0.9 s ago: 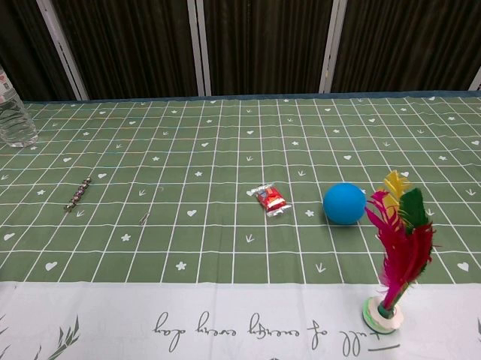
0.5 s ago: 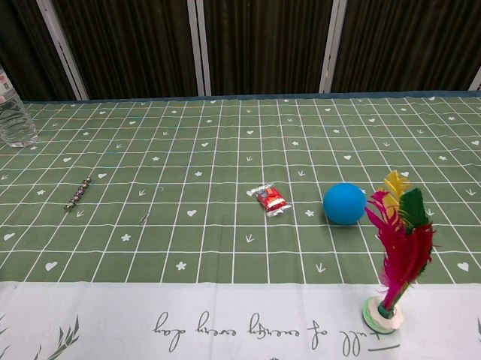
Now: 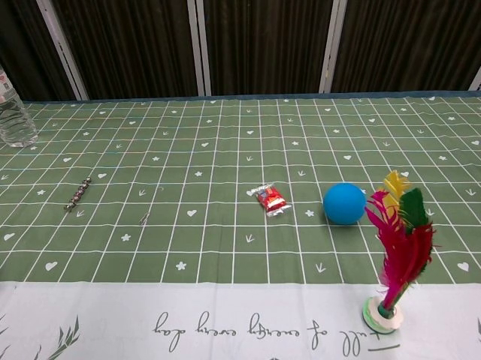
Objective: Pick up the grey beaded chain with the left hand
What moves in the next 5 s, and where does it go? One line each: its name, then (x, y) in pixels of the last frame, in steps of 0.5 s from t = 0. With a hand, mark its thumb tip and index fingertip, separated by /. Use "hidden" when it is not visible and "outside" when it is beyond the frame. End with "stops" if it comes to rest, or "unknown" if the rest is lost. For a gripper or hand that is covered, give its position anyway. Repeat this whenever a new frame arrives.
grey beaded chain: (78, 194) (78, 194) (78, 194) (78, 194) (82, 193) (81, 194) (82, 195) (88, 191) stops
left hand: outside outside (20, 191)/(55, 155) (51, 195)/(86, 159) (74, 199)/(109, 159) (71, 200)/(107, 159) (73, 203)/(110, 163) (87, 197)/(120, 163) (89, 181)/(113, 158) (72, 180)/(86, 166) (72, 185)/(83, 172)

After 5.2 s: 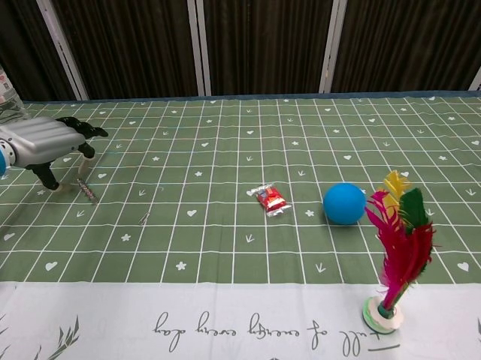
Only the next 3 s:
grey beaded chain: (87, 191) (87, 191) (88, 190) (94, 181) (109, 156) (122, 150) (124, 171)
left hand: (72, 187)/(81, 175) (78, 185)/(86, 176) (80, 187)/(85, 179) (81, 176)/(85, 171) (95, 146)/(100, 141) (112, 134)/(118, 130) (117, 150)/(123, 147)

